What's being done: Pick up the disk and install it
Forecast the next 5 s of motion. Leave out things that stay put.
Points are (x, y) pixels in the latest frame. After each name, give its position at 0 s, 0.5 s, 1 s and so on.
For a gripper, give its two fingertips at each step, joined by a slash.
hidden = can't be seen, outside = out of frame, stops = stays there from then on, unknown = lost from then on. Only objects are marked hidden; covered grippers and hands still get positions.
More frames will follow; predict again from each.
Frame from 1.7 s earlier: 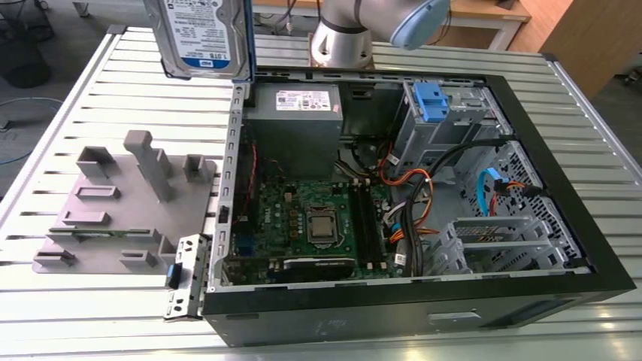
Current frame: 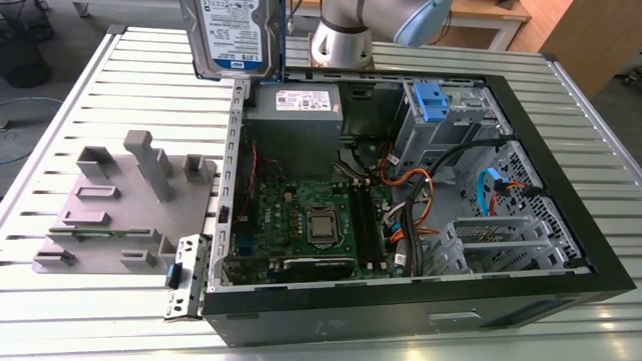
hard disk in blue caddy: (231, 9) (241, 9) (252, 10) (263, 10) (274, 11) (284, 12) (293, 13) (301, 13) (309, 14) (317, 15) (328, 15)

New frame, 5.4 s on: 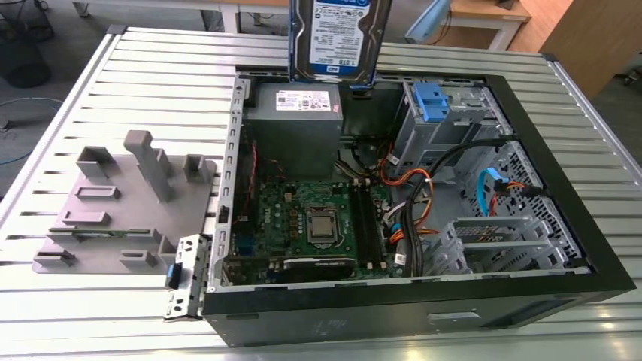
hard disk in blue caddy: (338, 16) (349, 17) (357, 17) (363, 18) (369, 18) (375, 19) (378, 19) (379, 20) (380, 24) (382, 30) (384, 38)
gripper: outside outside outside outside outside outside outside outside outside outside/(390, 1) outside/(393, 9)

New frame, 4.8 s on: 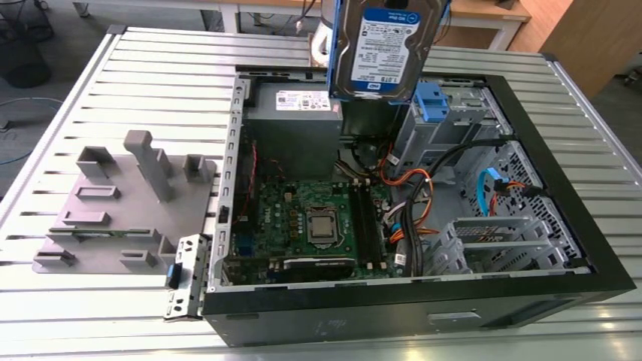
hard disk in blue caddy: (383, 35) (386, 42) (390, 53) (394, 64) (398, 77) (403, 91) (408, 107) (413, 122) (417, 132) (419, 139) (421, 144)
gripper: outside/(392, 6) (392, 2)/(395, 14) (395, 11)/(398, 24) (399, 22)/(403, 36) (403, 34)/(407, 50) (408, 47)/(412, 65) (413, 61)/(418, 80) (418, 75)/(423, 96) (421, 85)/(427, 106) (424, 93)/(430, 116) (426, 99)/(432, 122)

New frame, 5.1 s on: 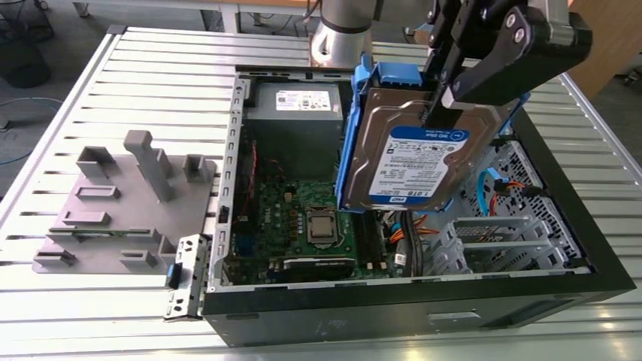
hard disk in blue caddy: (421, 145) (429, 146) (437, 146) (444, 146) (458, 147) (476, 147) (494, 148) (511, 148) (525, 149) (539, 149) (550, 150)
gripper: (426, 99)/(432, 123) (426, 99)/(433, 123) (429, 99)/(436, 123) (446, 100)/(453, 123) (462, 100)/(471, 124) (481, 102)/(491, 125) (502, 103)/(513, 126) (522, 104)/(534, 126) (539, 104)/(552, 127) (552, 105)/(566, 128) (565, 106)/(579, 129)

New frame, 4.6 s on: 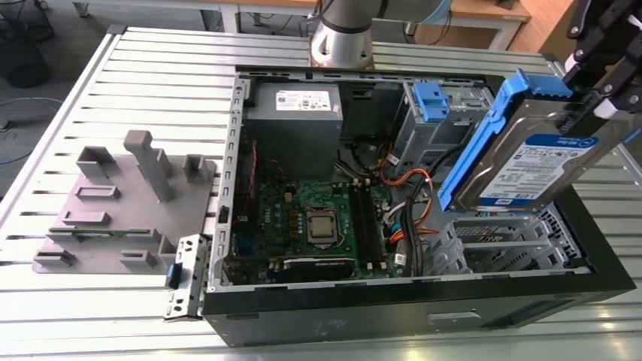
hard disk in blue caddy: (542, 149) (552, 150) (559, 150) (560, 149) (559, 147) (556, 146) (554, 145) (551, 144) (548, 144) (545, 144) (543, 145)
gripper: (555, 105)/(569, 128) (567, 106)/(582, 129) (575, 107)/(590, 130) (576, 106)/(591, 128) (576, 105)/(591, 128) (575, 104)/(589, 126) (575, 104)/(589, 126) (568, 103)/(581, 126) (563, 102)/(577, 125) stops

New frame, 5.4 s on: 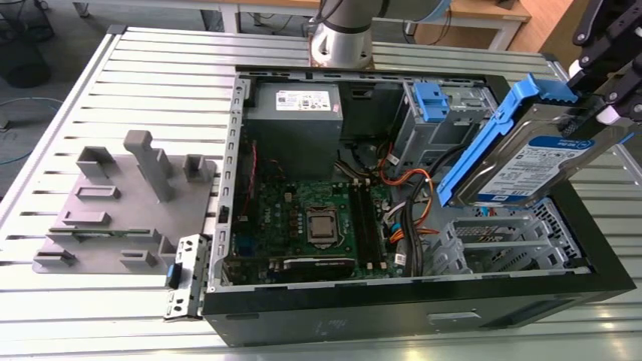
hard disk in blue caddy: (541, 147) (542, 148) (543, 149) (544, 149) (544, 150) (547, 151) (554, 151) (556, 154) (559, 157) (562, 159) (564, 161)
gripper: (558, 108)/(572, 131) (558, 108)/(572, 131) (559, 110)/(573, 132) (560, 110)/(573, 133) (559, 111)/(573, 133) (563, 111)/(577, 134) (570, 111)/(585, 134) (574, 112)/(588, 134) (577, 114)/(591, 136) (579, 117)/(594, 140) (582, 123)/(597, 146)

